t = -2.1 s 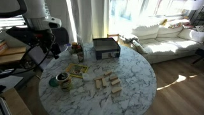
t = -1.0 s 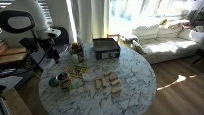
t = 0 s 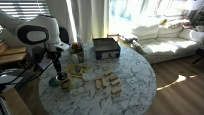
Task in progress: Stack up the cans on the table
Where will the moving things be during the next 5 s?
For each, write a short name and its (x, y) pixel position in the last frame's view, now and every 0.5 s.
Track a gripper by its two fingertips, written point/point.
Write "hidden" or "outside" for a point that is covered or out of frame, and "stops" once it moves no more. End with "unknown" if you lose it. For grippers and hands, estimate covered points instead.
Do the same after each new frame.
orange-labeled can: (64, 80) (64, 79) (65, 78) (66, 78) (70, 73) (74, 69) (77, 74) (79, 82) (79, 86) stops
gripper: (60, 75)/(57, 69) (63, 75)/(62, 70) (64, 74)/(64, 73) (65, 72)/(65, 72) (70, 65)/(70, 64) (73, 64)/(73, 63) (76, 70)/(76, 69) (78, 78)/(78, 77) (79, 82)/(78, 80) (75, 80)/(75, 72) (60, 80)/(63, 71)

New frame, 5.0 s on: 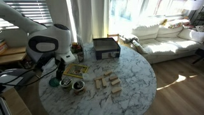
green-labeled can: (67, 84) (67, 84) (68, 84) (69, 83) (68, 81) (71, 75) (77, 79) (78, 82) (79, 83) (79, 83) (78, 84)
gripper: (60, 80)/(63, 71) (63, 81)/(64, 72) (69, 81)/(69, 75) (70, 79)/(70, 77) (67, 77)/(67, 76) (72, 69)/(72, 68) (76, 74)/(76, 73) (78, 77)/(78, 76) stops

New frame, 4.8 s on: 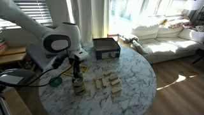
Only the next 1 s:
gripper: (78, 78)/(78, 77) (78, 78)/(78, 77) (79, 74)/(79, 69)

